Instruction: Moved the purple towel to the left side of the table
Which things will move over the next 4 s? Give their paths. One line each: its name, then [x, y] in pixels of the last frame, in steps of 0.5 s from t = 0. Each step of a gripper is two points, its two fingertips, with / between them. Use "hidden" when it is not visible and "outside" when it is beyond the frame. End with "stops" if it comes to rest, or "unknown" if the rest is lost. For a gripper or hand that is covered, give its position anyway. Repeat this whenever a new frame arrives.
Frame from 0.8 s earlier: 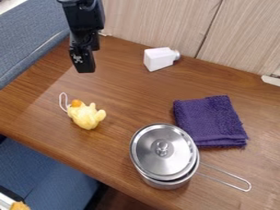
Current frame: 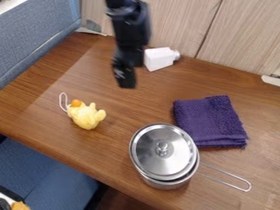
purple towel: [210, 121] [210, 121] [210, 121] [206, 119] [186, 105] [157, 92] [131, 83] stops
black robot gripper: [128, 87]/[138, 66] [184, 114]/[197, 94] [209, 133]/[224, 114] [206, 131]/[221, 111] [185, 114]/[199, 97] [156, 100]/[168, 83] [132, 91]/[143, 74] [129, 74]/[140, 56] [127, 57]/[138, 38]

